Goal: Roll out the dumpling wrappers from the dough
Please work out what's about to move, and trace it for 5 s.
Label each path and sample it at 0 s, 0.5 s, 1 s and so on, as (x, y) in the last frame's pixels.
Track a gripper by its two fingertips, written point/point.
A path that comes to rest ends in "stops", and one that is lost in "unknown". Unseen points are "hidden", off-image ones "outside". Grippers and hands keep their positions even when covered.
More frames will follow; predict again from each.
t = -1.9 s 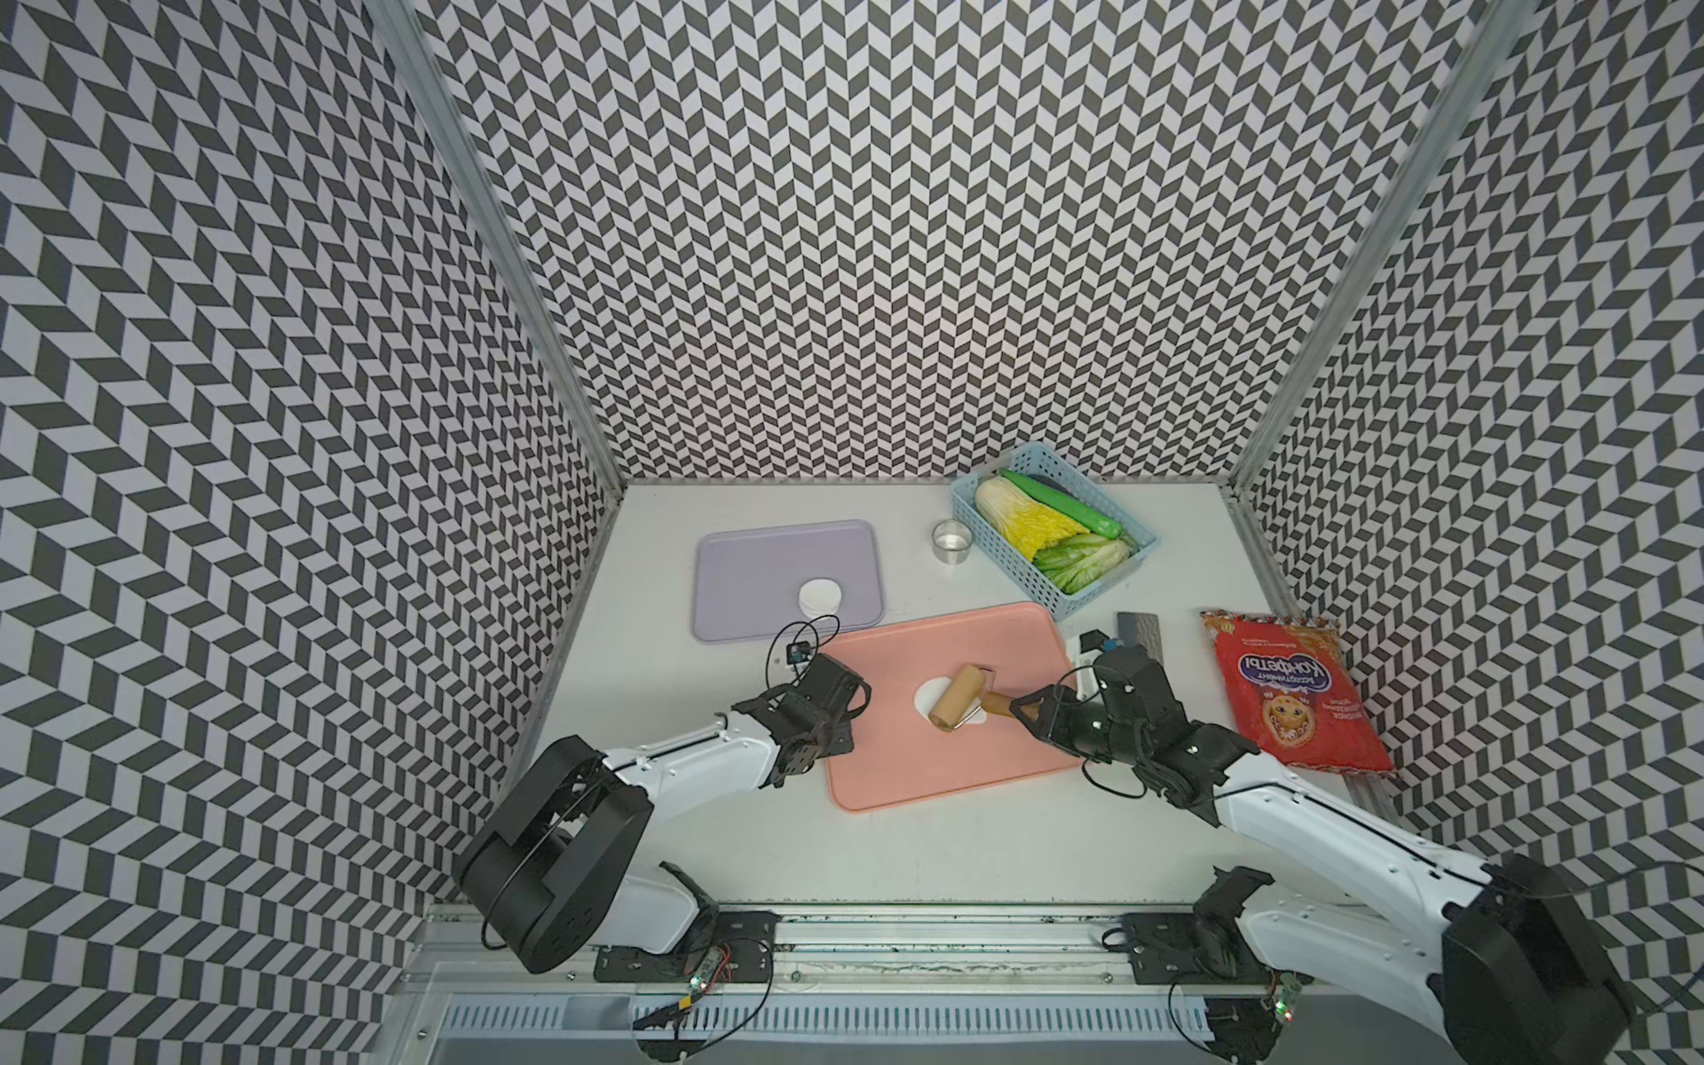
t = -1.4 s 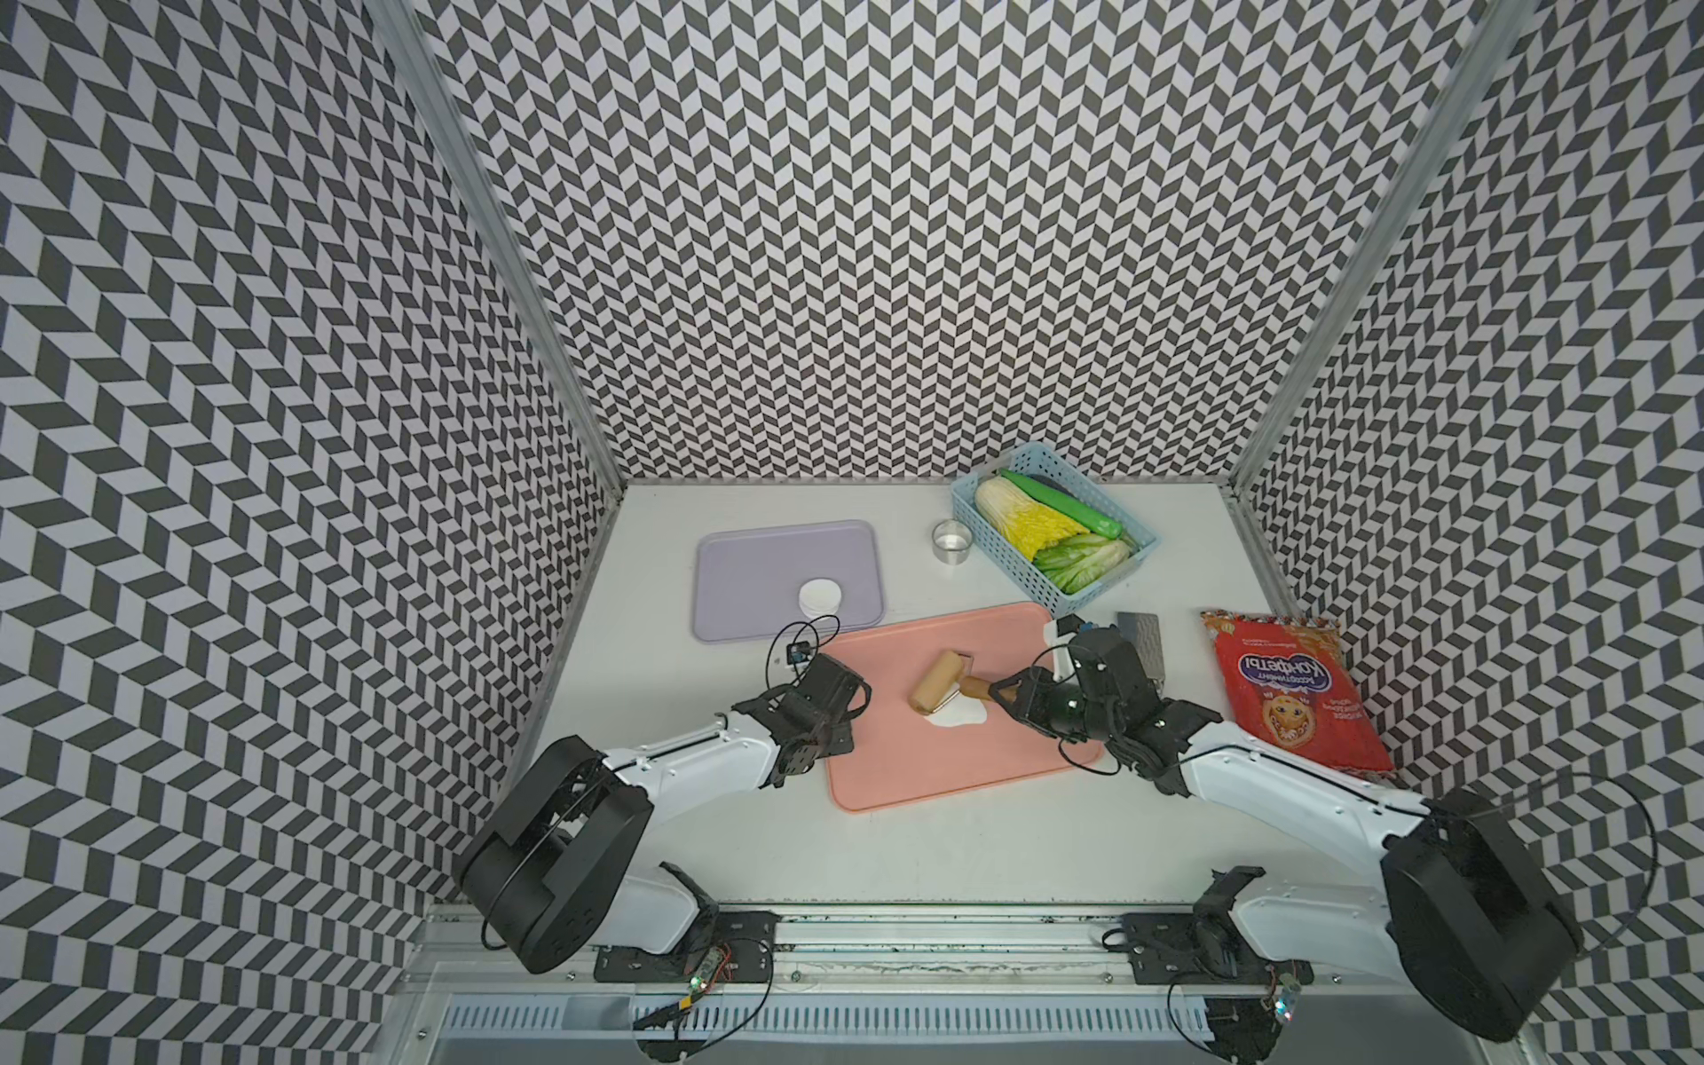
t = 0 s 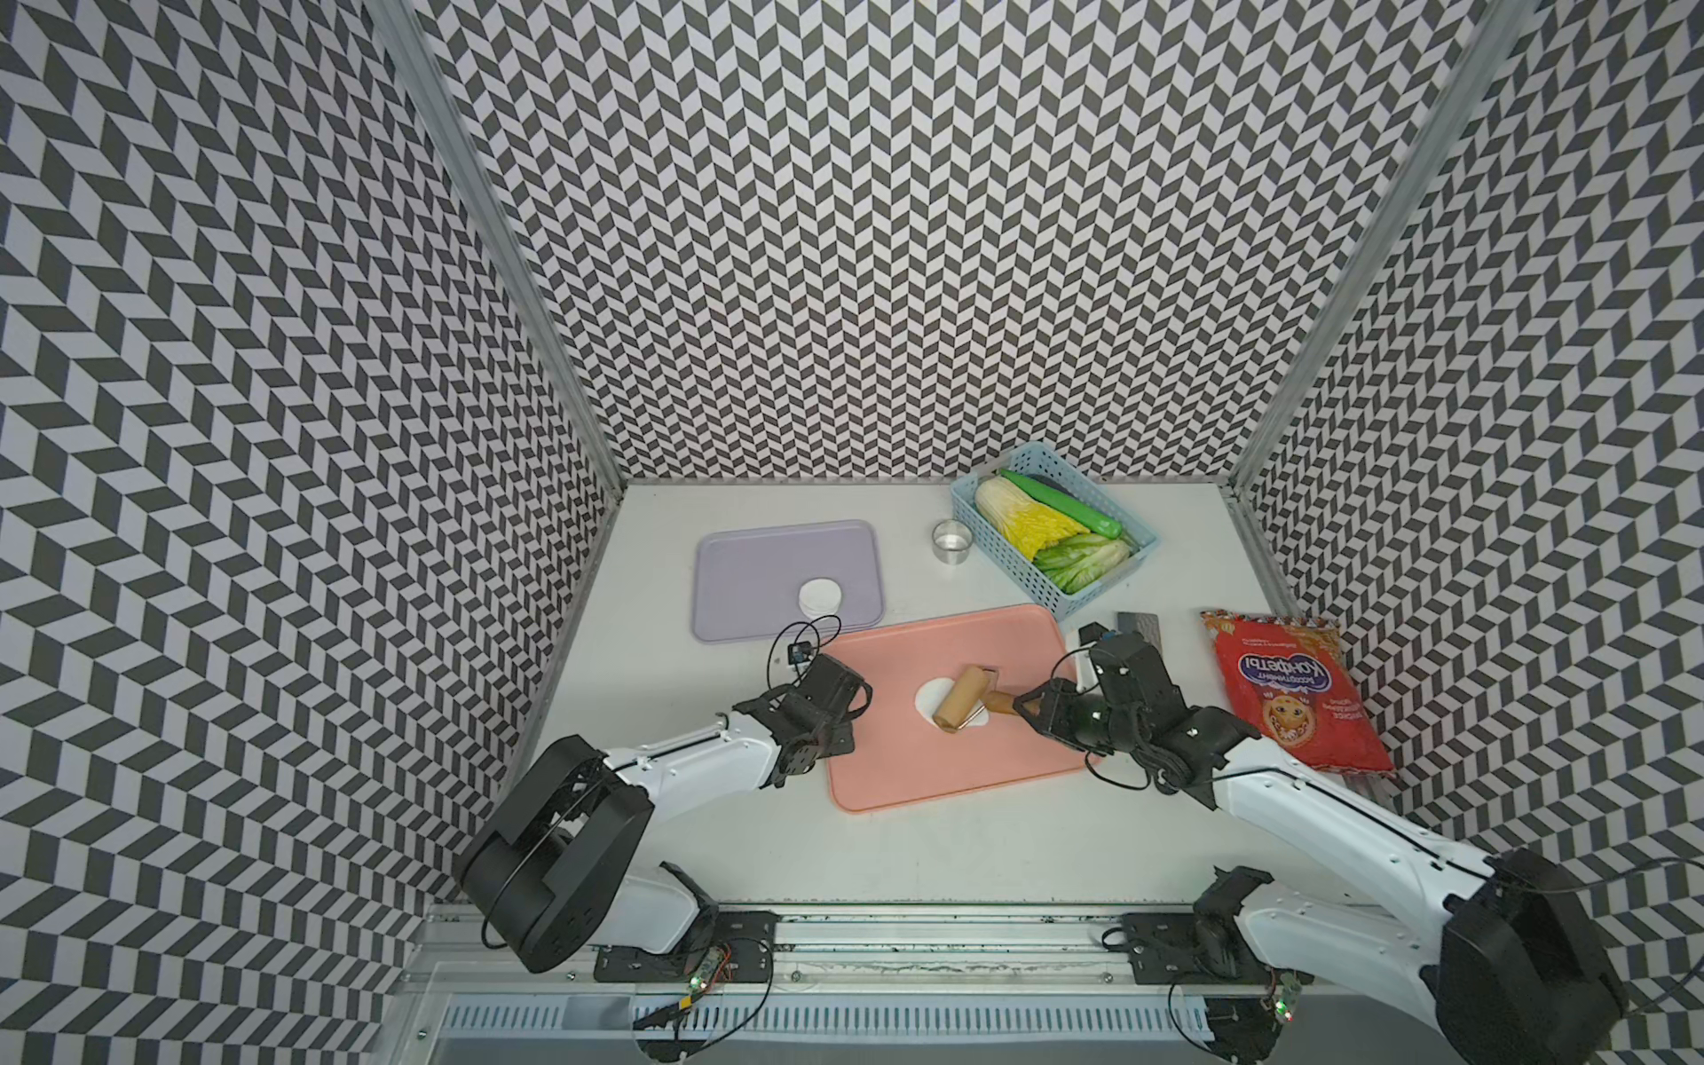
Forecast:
robot's right gripper: (1020, 708)/(1035, 715) (1003, 695)/(1017, 701) (994, 690)/(1008, 696) (1021, 703)/(1037, 709) (994, 687)/(1008, 692) (1025, 701)/(1042, 707) (998, 692)/(1013, 698) (1030, 706)/(1046, 713) (1020, 700)/(1036, 706) stops

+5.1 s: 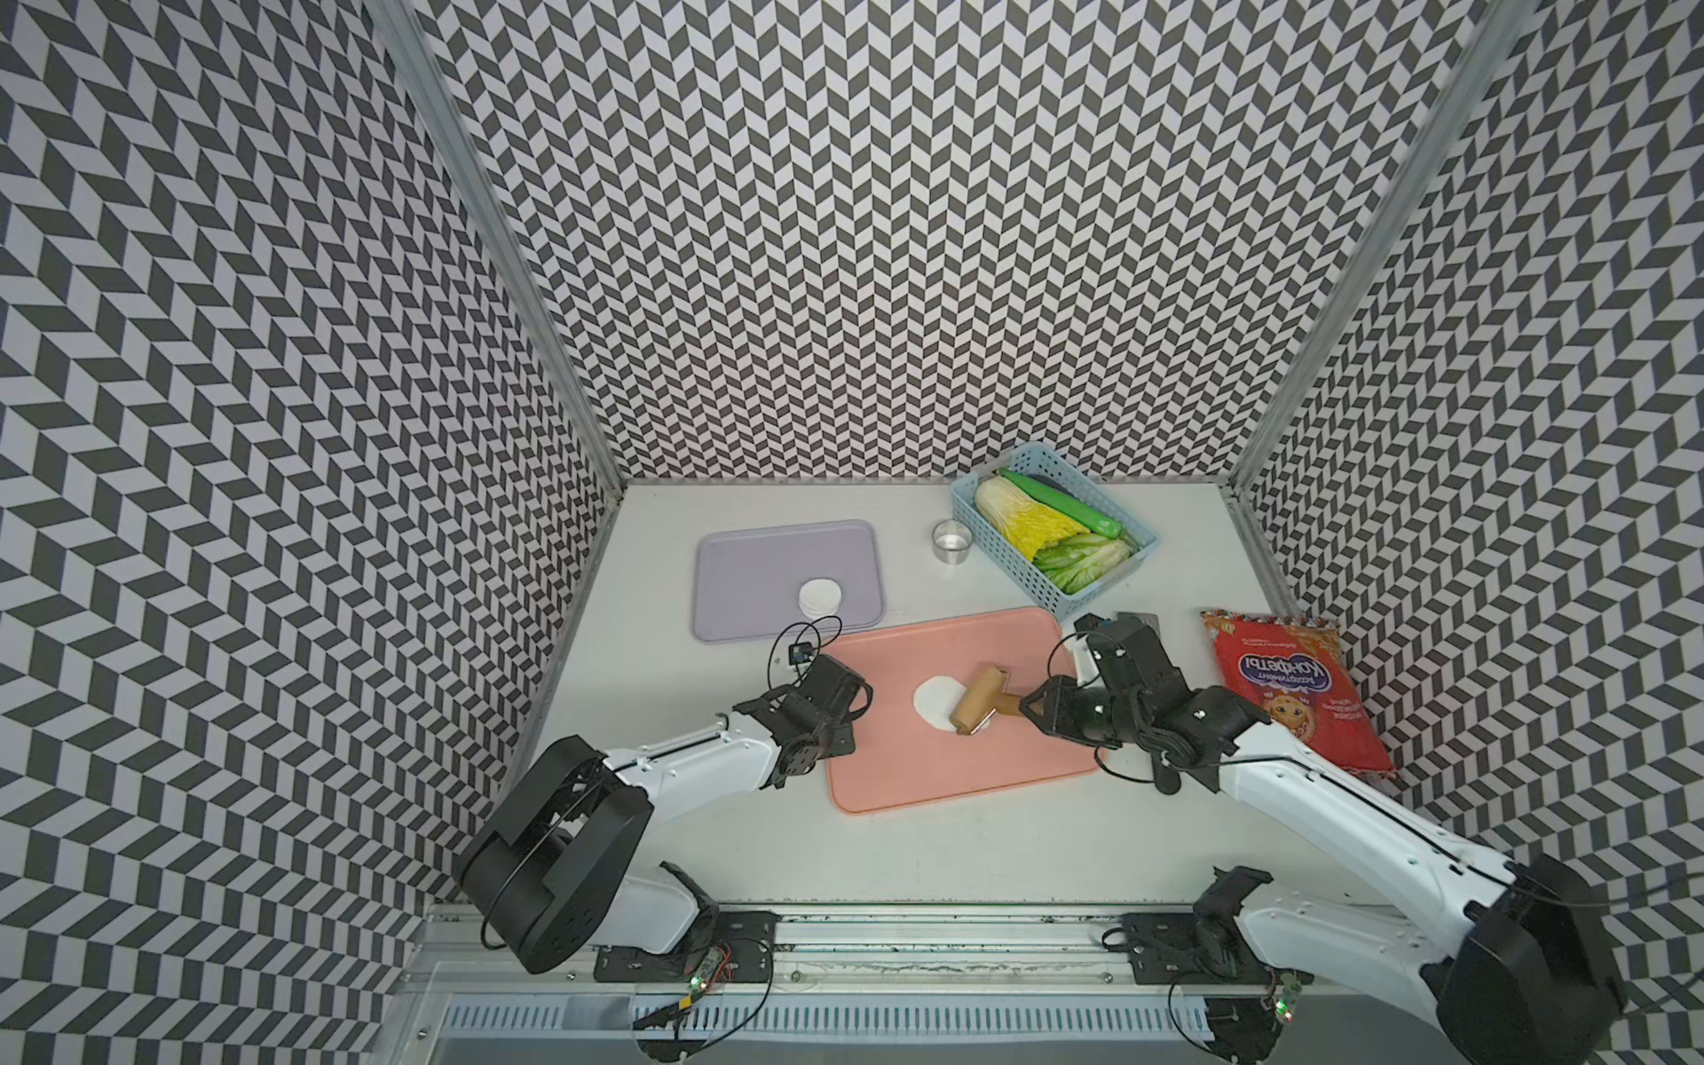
wooden dough roller: (991, 700) (966, 703) (949, 696) (975, 712) (947, 696) (971, 708) (965, 699) (946, 687) (970, 695) (973, 691) (953, 677)
robot's right gripper: (1020, 708)/(1036, 713) (999, 720)/(1015, 724) (987, 707)/(1001, 710) (1015, 731)/(1030, 735) (988, 711)/(1001, 714) (1020, 719)/(1035, 723) (1011, 712)/(1025, 716) (989, 700)/(1003, 704) (1001, 700)/(1015, 705) (1022, 708)/(1037, 714) (990, 695)/(1004, 700)

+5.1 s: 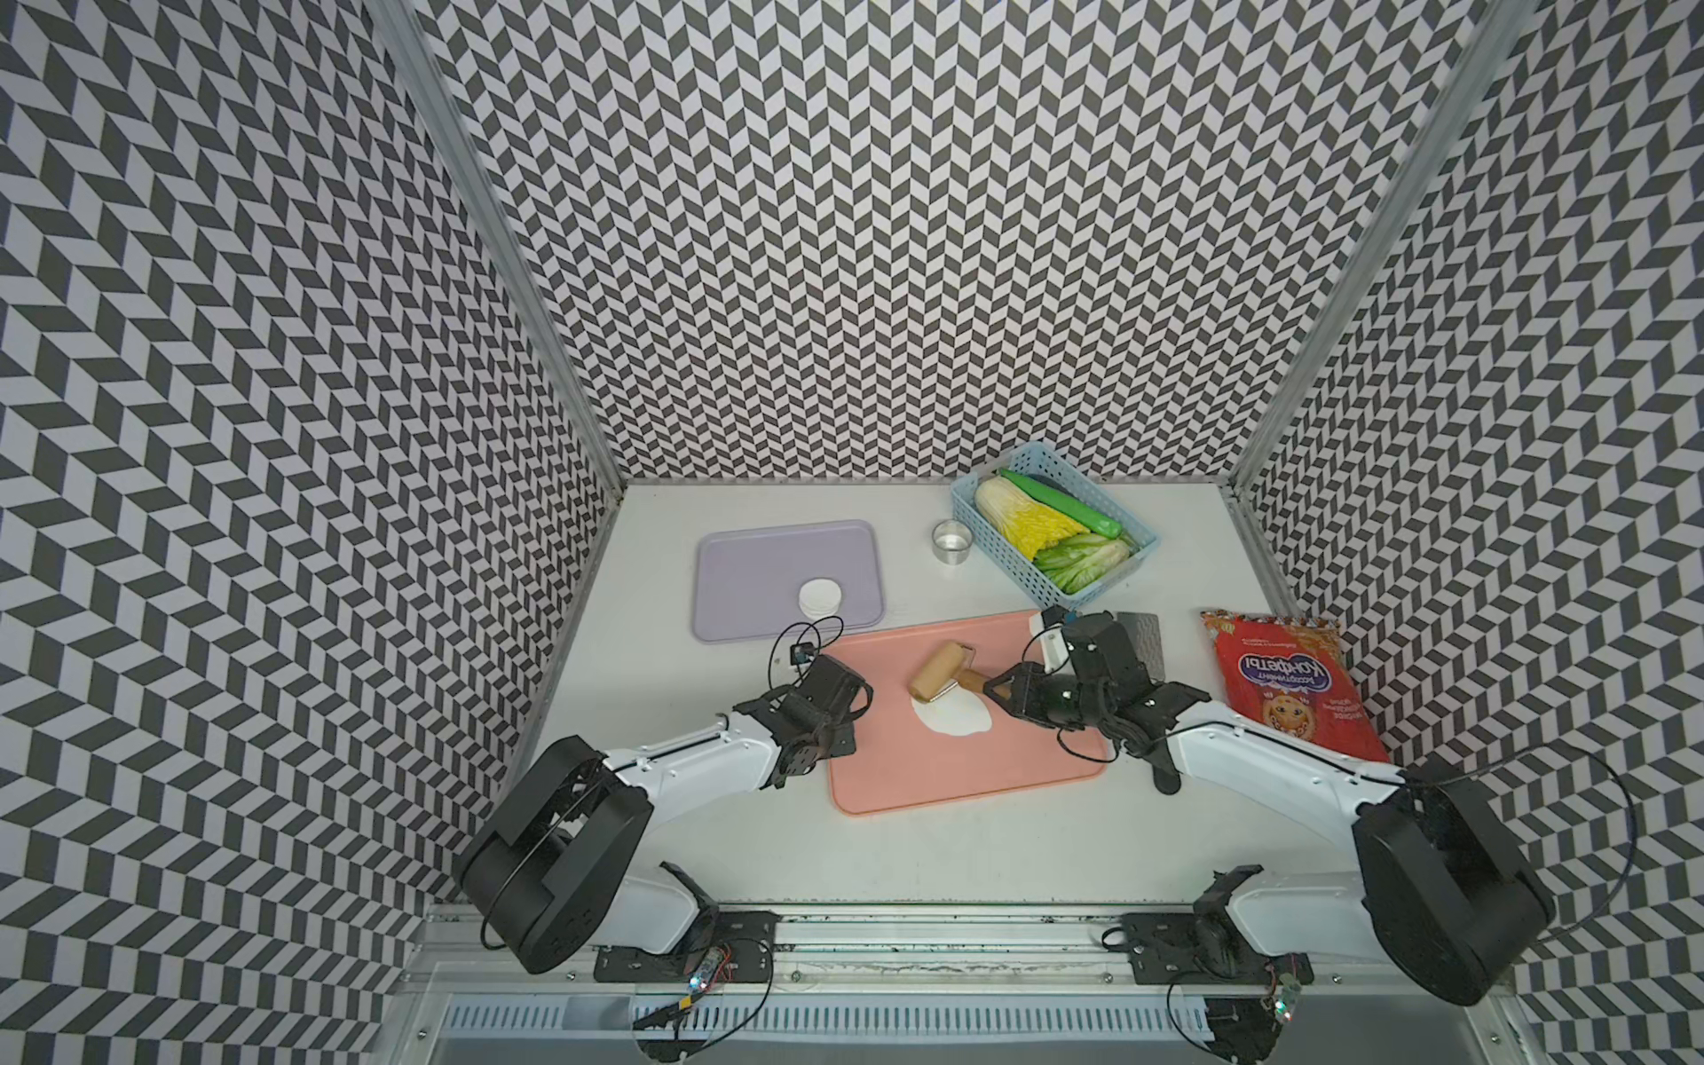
wooden dough roller: (948, 674) (969, 691) (970, 696) (967, 698) (991, 740) (967, 724) (953, 713) (932, 700) (969, 703) (942, 687) (959, 685)
robot's right gripper: (990, 694)/(1004, 699) (1029, 728)/(1046, 733) (988, 703)/(1002, 707) (1003, 700)/(1018, 705) (1027, 745)/(1043, 751) (1009, 734)/(1024, 738) (995, 723)/(1009, 727) (976, 710)/(990, 713) (1012, 708)/(1027, 712) (989, 695)/(1003, 698) (1015, 700)/(1030, 705)

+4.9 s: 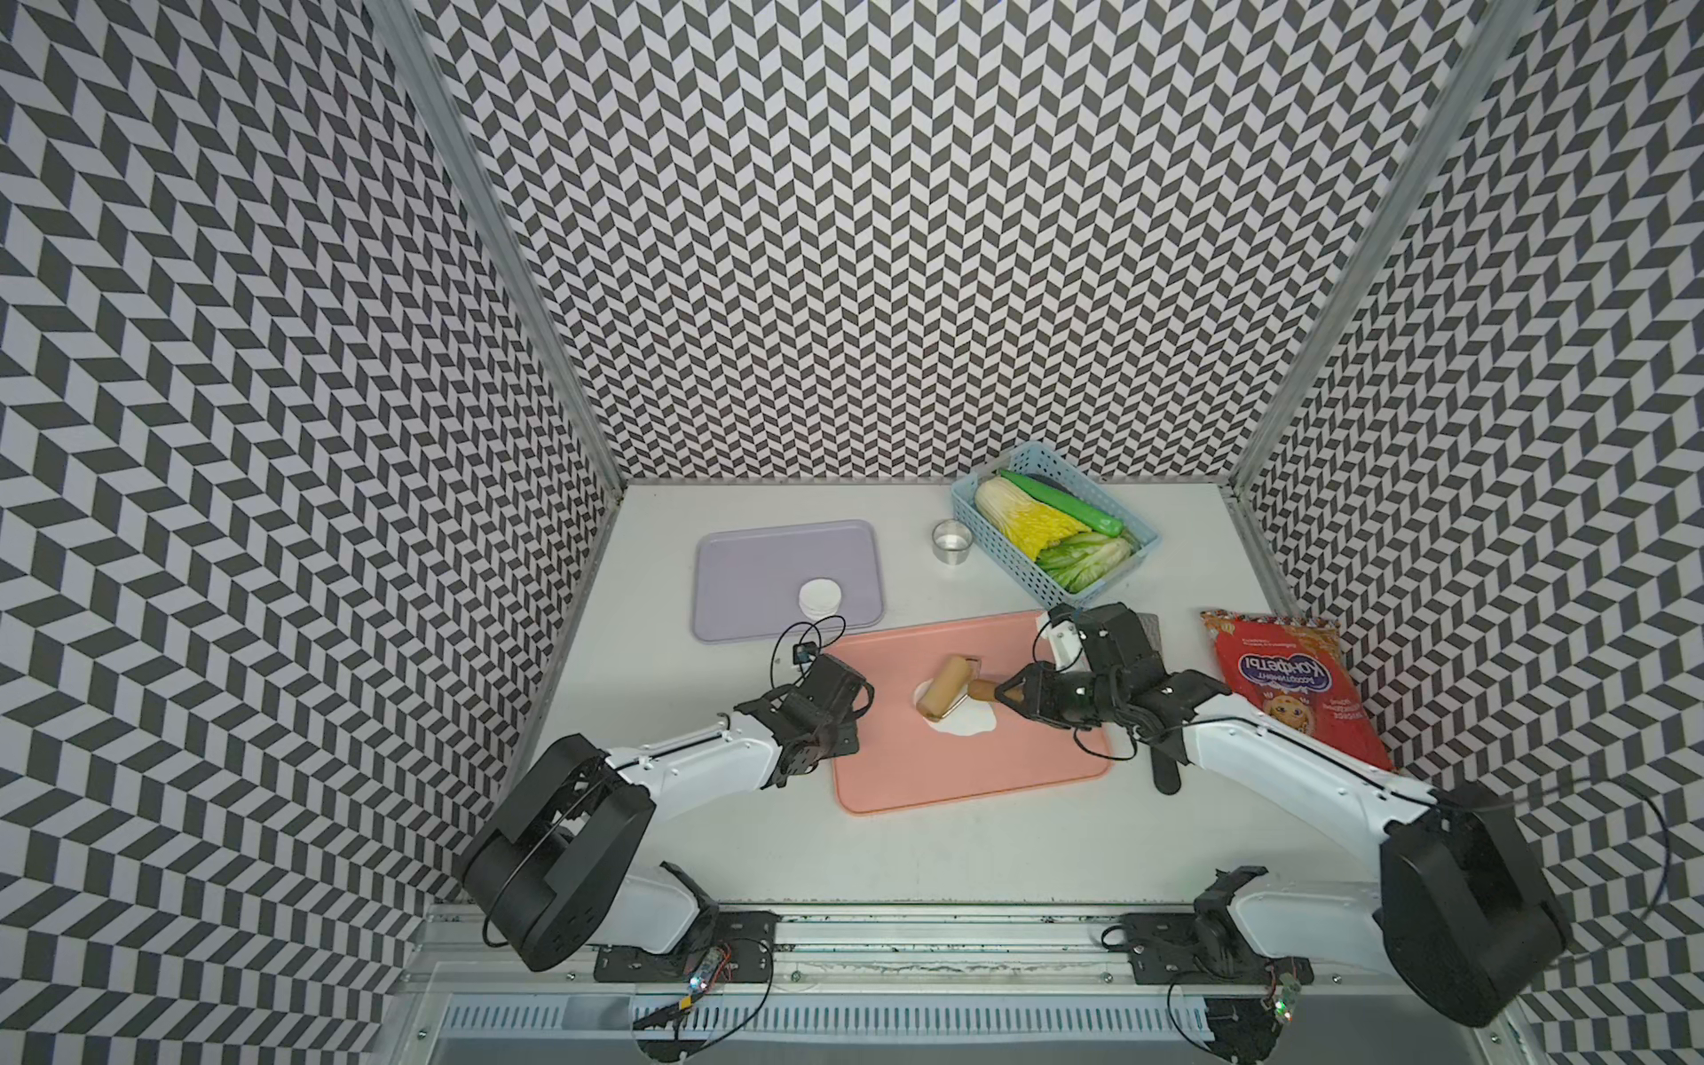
robot's right gripper: (1002, 696)/(1016, 700) (1008, 693)/(1023, 697) (999, 684)/(1014, 689) (1037, 718)/(1053, 725) (1015, 698)/(1030, 704) (1017, 691)/(1032, 697) (1024, 735)/(1040, 740) (992, 712)/(1007, 716) (977, 696)/(992, 700) (1012, 725)/(1029, 728) (985, 709)/(1000, 710)

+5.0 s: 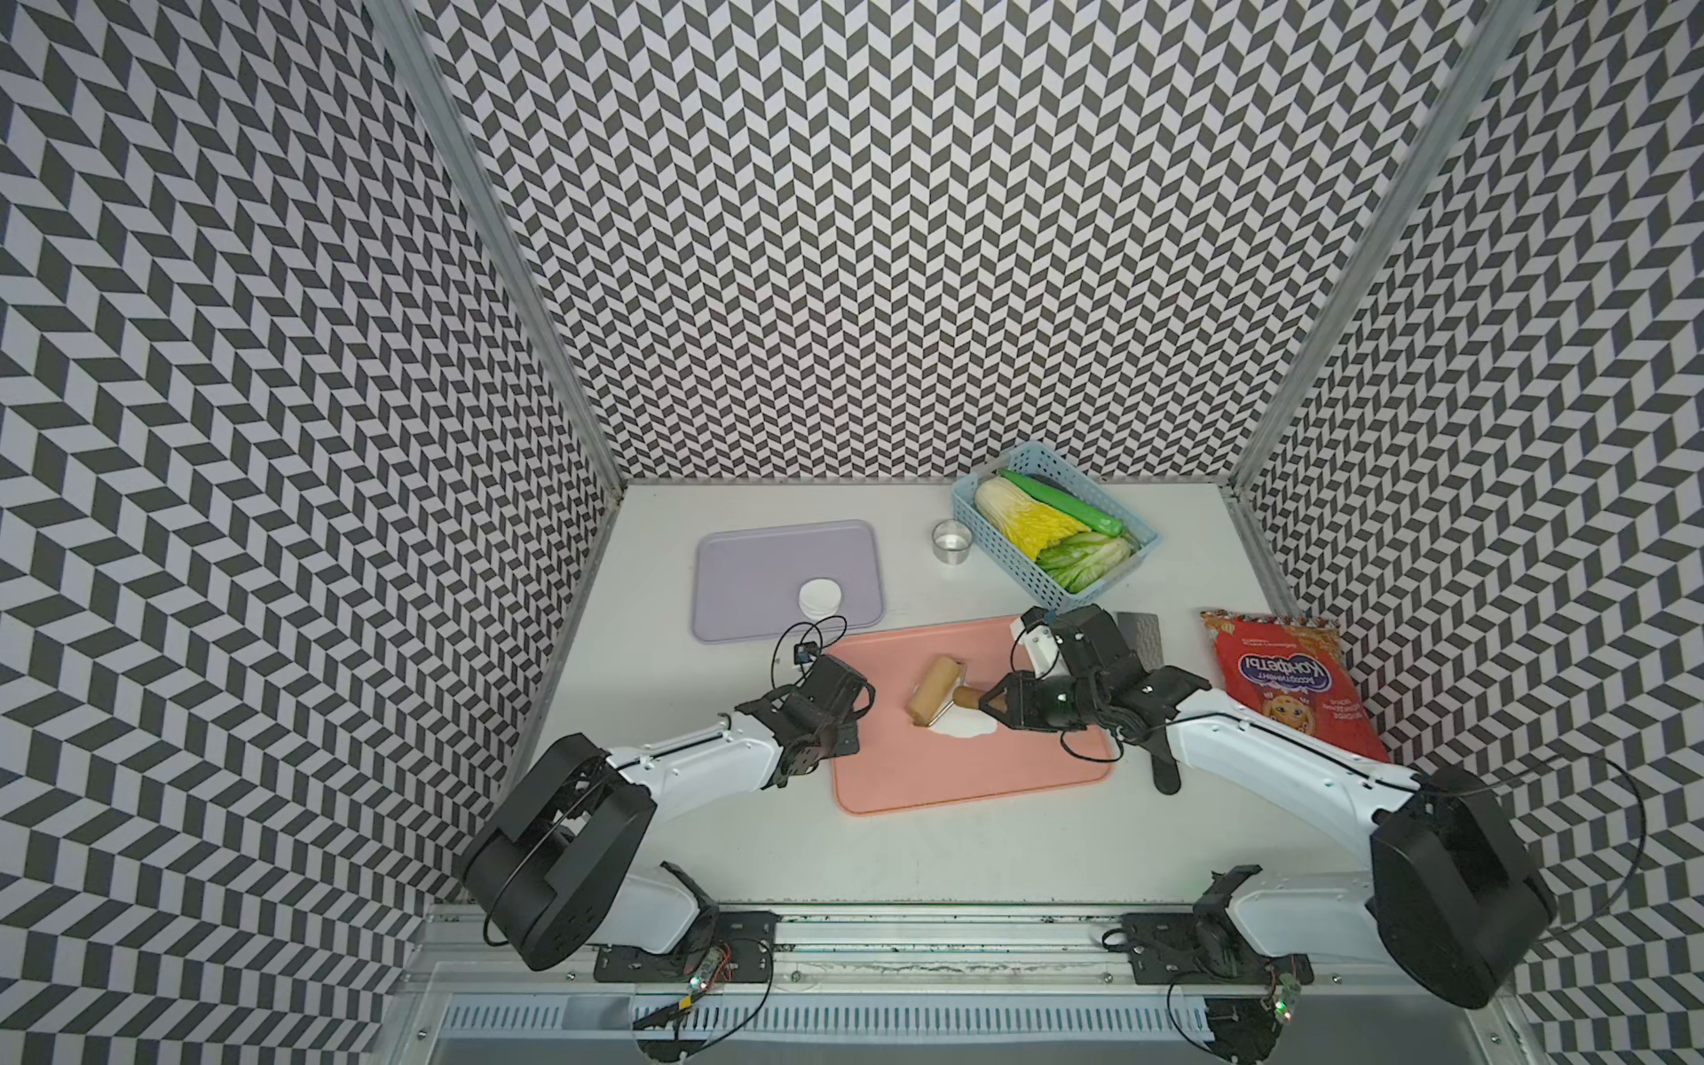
wooden dough roller: (945, 692) (996, 716) (964, 703) (950, 697) (976, 720) (953, 710) (936, 699) (968, 705) (945, 687) (954, 687) (960, 685)
robot's right gripper: (985, 709)/(1000, 710) (1027, 728)/(1043, 730) (1003, 720)/(1018, 722) (979, 708)/(992, 710) (1020, 726)/(1036, 730) (1000, 721)/(1015, 723) (970, 705)/(983, 707) (1016, 711)/(1031, 714) (982, 696)/(996, 698) (1015, 702)/(1030, 707) (1008, 700)/(1023, 704)

